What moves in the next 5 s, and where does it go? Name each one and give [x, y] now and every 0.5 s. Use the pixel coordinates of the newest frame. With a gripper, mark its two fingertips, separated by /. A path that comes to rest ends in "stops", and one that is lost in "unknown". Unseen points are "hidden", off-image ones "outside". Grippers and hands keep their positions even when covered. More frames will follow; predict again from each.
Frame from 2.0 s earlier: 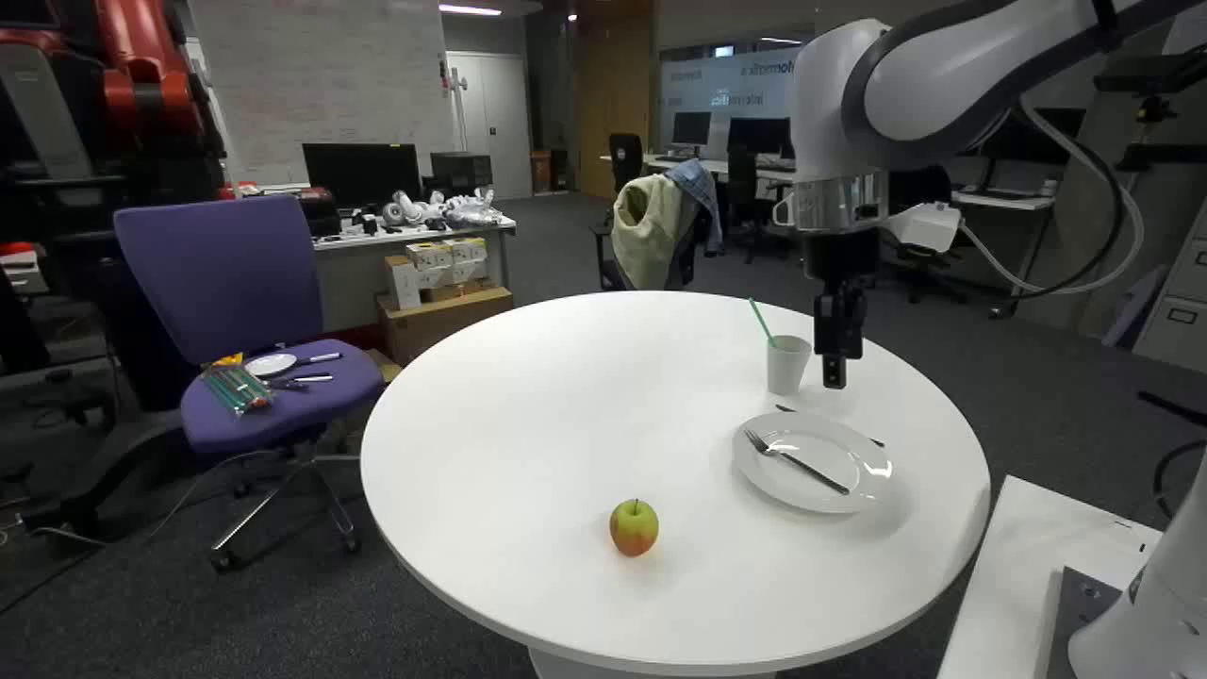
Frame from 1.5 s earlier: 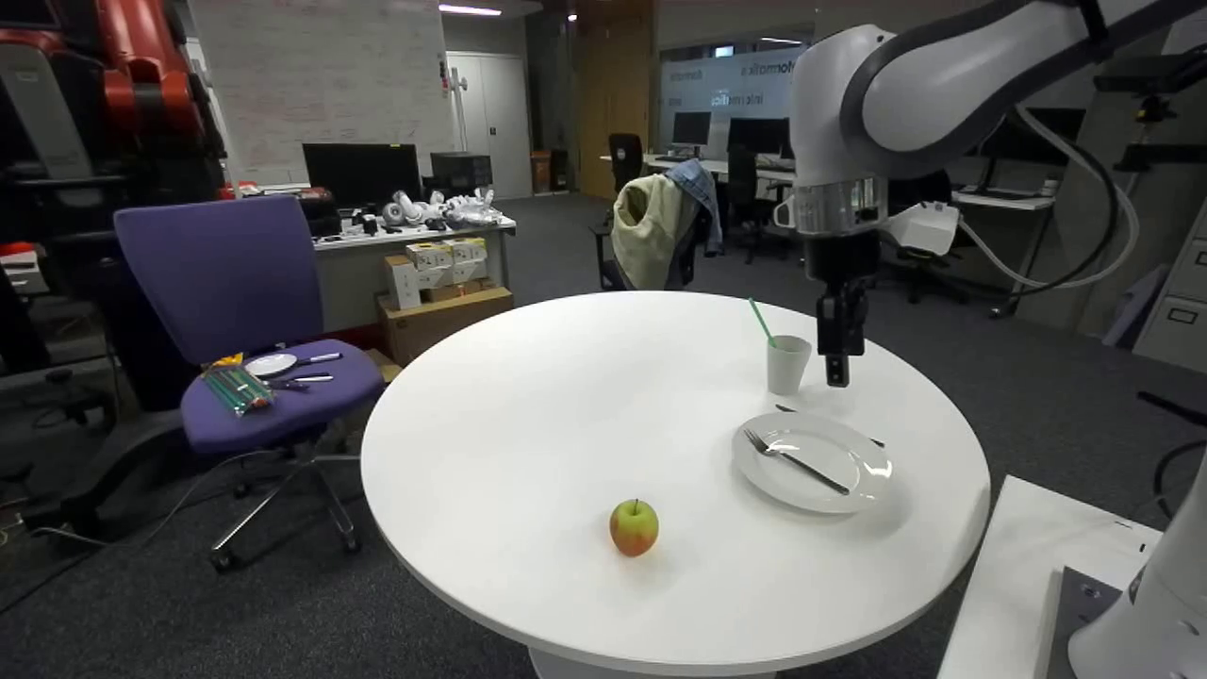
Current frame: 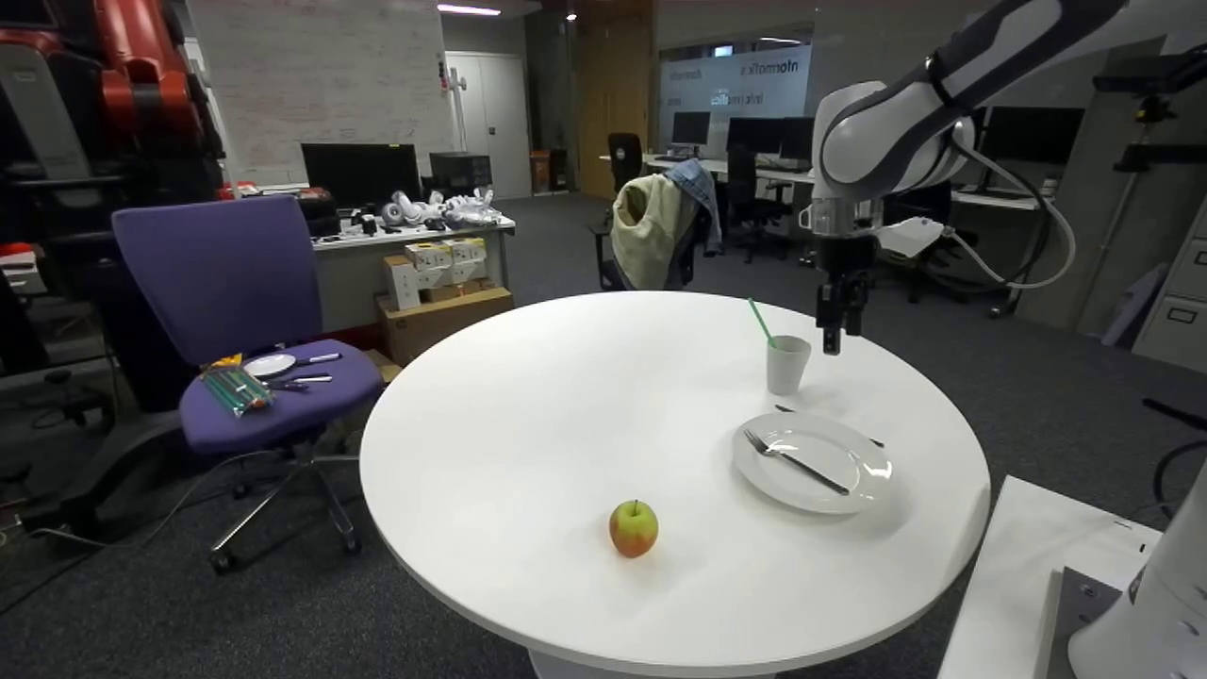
gripper: [853, 335]/[833, 353] [851, 336]/[831, 354] [860, 347]/[836, 366] [879, 357]/[852, 375] [888, 363]/[863, 383] [887, 364]/[862, 384] [883, 379]/[860, 401] [875, 394]/[851, 417] [872, 403]/[859, 415] [867, 406]/[853, 419] [862, 411]/[851, 421]

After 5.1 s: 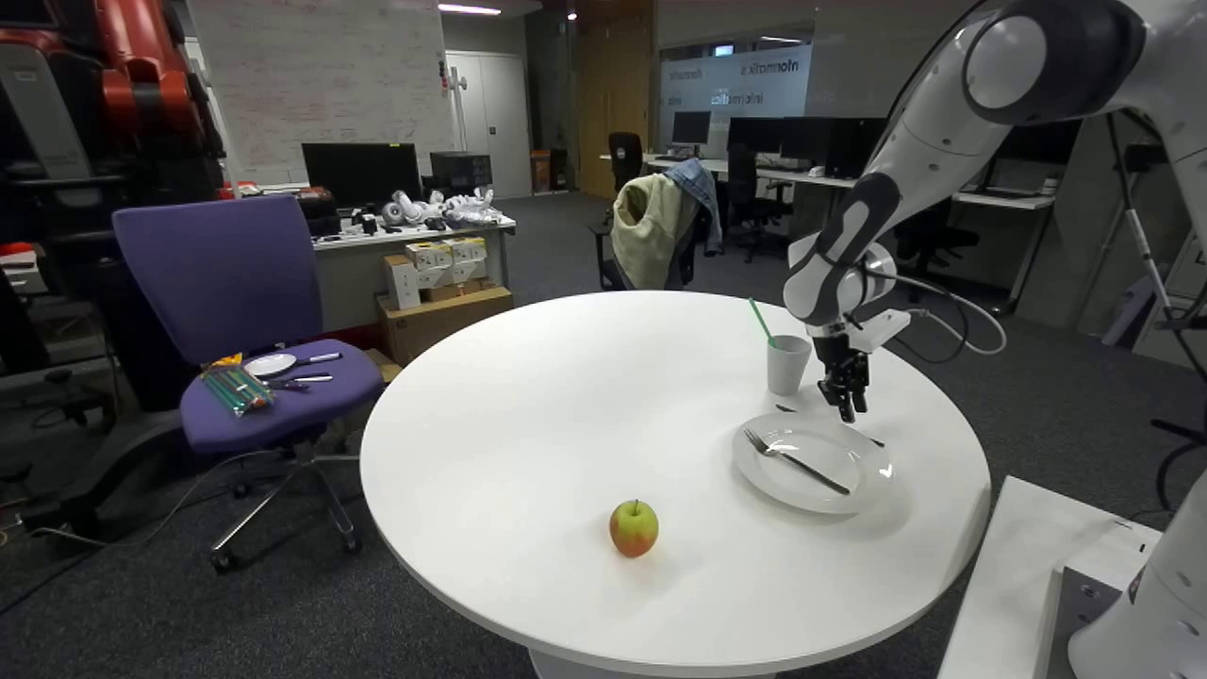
gripper: [862, 411]/[851, 421] [864, 413]/[852, 424] [866, 412]/[853, 422] [868, 410]/[855, 422] [876, 411]/[866, 423] [883, 420]/[875, 431] [887, 424]/[879, 436] stops

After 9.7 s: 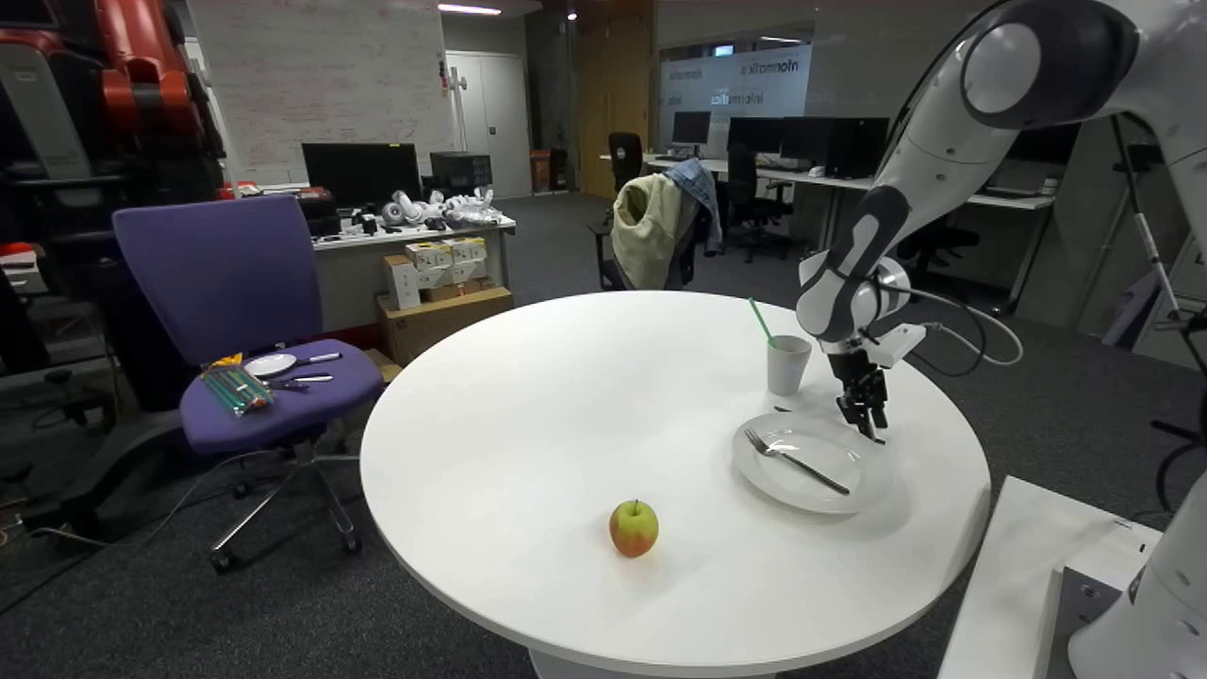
gripper: [882, 426]/[871, 439] [890, 415]/[877, 428] [887, 411]/[874, 424] [884, 410]/[875, 425] [885, 412]/[882, 428] [880, 417]/[882, 433] [878, 418]/[881, 435] [867, 415]/[870, 431] [861, 408]/[865, 431] [857, 415]/[860, 432] [856, 418]/[858, 432]

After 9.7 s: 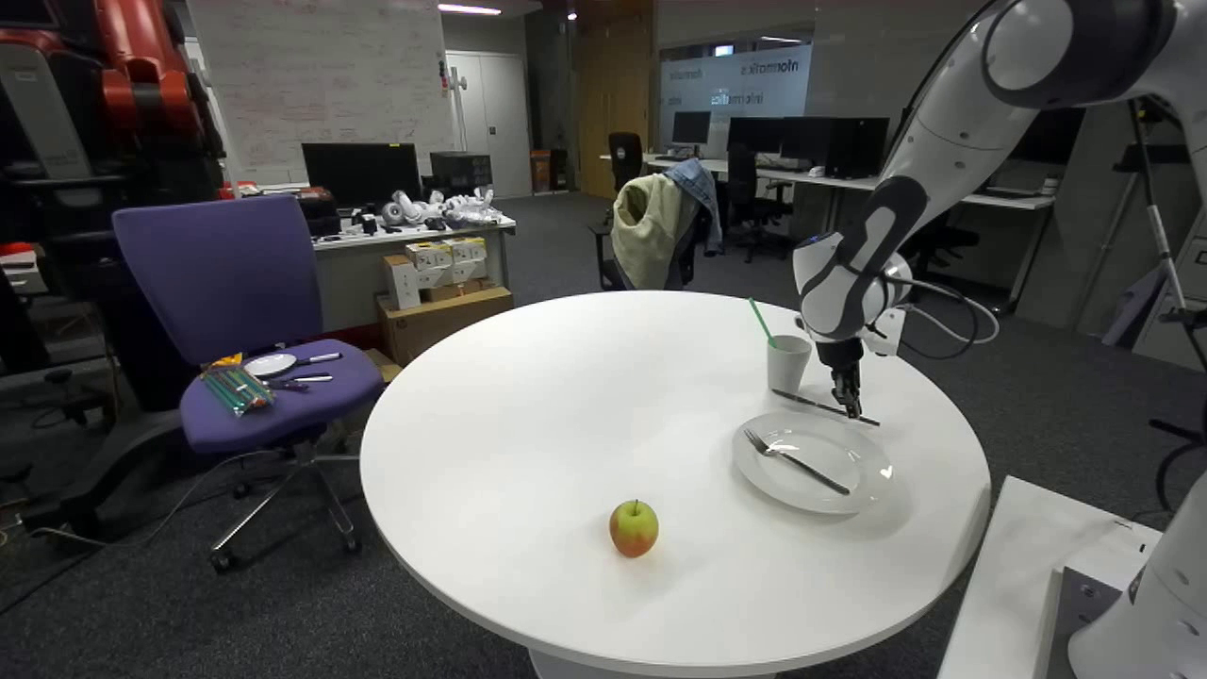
metal table knife: [826, 407] [832, 402] [838, 397] [843, 394] [841, 397] [838, 404] [841, 409] [827, 418] [813, 428] [814, 432] [817, 439]
gripper: [856, 414]/[855, 417] [858, 412]/[857, 415] [870, 403]/[869, 407] [874, 402]/[873, 405] [873, 405]/[872, 409] [871, 414]/[869, 417] [874, 418]/[873, 421] [855, 430]/[854, 434] [845, 440]/[843, 443] [847, 444]/[844, 447] [847, 452]/[845, 455]

